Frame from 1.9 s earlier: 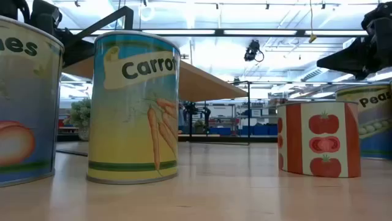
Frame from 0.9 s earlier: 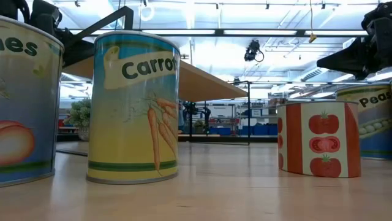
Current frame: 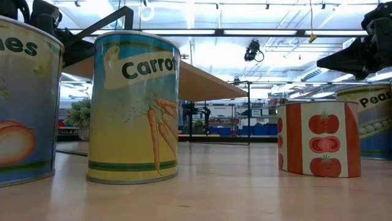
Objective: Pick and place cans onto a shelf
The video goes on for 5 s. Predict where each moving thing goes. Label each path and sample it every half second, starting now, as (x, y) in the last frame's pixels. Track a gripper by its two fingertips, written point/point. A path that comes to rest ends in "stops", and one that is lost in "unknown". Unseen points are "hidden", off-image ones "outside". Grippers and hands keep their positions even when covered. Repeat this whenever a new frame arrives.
robot's left gripper: (106, 52)/(105, 51) (105, 47)/(105, 44) (101, 24)/(101, 21) outside outside outside outside outside outside outside outside
robot's right gripper: (318, 64)/(318, 65) (318, 64)/(318, 65) (318, 63)/(318, 64) (318, 36)/(318, 38) (321, 19)/(320, 21) (320, 4)/(320, 8) outside outside outside outside outside

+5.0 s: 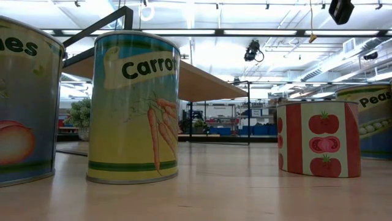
peaches can: (22, 101) (22, 101) (22, 101) (22, 101) (22, 101) (22, 101) (19, 101) (14, 100) (14, 100) (19, 101) (23, 103)
robot's left gripper: outside outside (4, 24)/outside (17, 47)/outside (31, 53)/(10, 29) (18, 53)/outside (7, 65)/outside (9, 60)/(9, 60) (18, 51)/(18, 50) (25, 55)/(25, 55) (34, 60)/(28, 55)

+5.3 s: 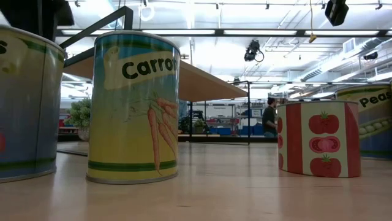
peaches can: (24, 103) (24, 103) (25, 103) (26, 104) (20, 73) (9, 22) hidden hidden (177, 46) (181, 66) (183, 73)
robot's left gripper: (43, 58)/(30, 42) (7, 46)/outside (9, 70)/outside (37, 85)/outside (48, 84)/outside (20, 28)/outside outside outside (172, 54)/(185, 41) (183, 64)/(194, 56) (182, 70)/(192, 64)
robot's right gripper: outside outside outside outside outside outside outside outside outside outside/(280, 6) outside/(279, 5)

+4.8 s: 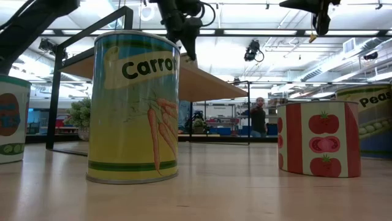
robot's left gripper: (182, 68)/(193, 62) (183, 73)/(193, 67) (187, 73)/(197, 68) (191, 70)/(202, 65) (198, 52)/(207, 45) (207, 1)/outside outside outside outside outside (188, 25)/outside
robot's right gripper: outside/(279, 5) outside/(279, 5) outside/(279, 5) outside/(279, 5) outside/(280, 5) outside/(284, 1) outside outside outside outside outside

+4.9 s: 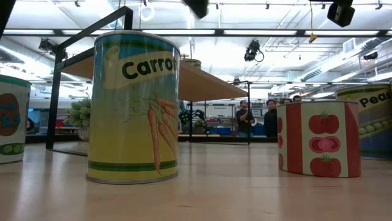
carrots can: (135, 107) (135, 107) (135, 107) (132, 107) (129, 107) (141, 96) (211, 40) (208, 39) (188, 53) (179, 60) (179, 62)
robot's left gripper: (198, 13)/outside (180, 47)/(118, 1) (178, 61)/(125, 14) (171, 74)/(101, 42) (154, 100)/(74, 80) (163, 95)/(97, 77) (234, 22)/outside (211, 37)/(204, 24) (184, 56)/(180, 50) (182, 58)/(177, 53) (182, 61)/(177, 58)
robot's right gripper: outside outside/(307, 1) outside/(305, 2) outside/(305, 1) outside/(305, 1) outside/(304, 1) outside/(302, 4) (301, 0)/(301, 6) stops

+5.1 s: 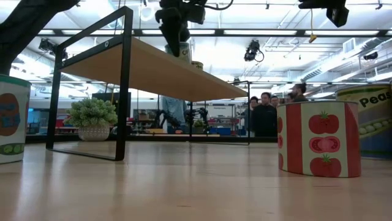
carrots can: (179, 63) (176, 47) (157, 55) (161, 63) (166, 66) (167, 67) (168, 68) (173, 67) (177, 66) stops
robot's left gripper: (182, 61)/(178, 57) (179, 45)/(174, 39) (156, 59)/(148, 52) (168, 63)/(161, 59) (174, 66)/(167, 62) (175, 66)/(168, 63) (176, 65)/(167, 63) (185, 62)/(172, 60) (187, 61)/(177, 59) (187, 61)/(180, 59) (188, 60)/(181, 59)
robot's right gripper: (299, 2)/(299, 7) (298, 0)/(298, 6) (297, 0)/(297, 6) outside/(297, 4) outside/(296, 3) outside/(296, 2) outside/(296, 1) outside outside outside outside

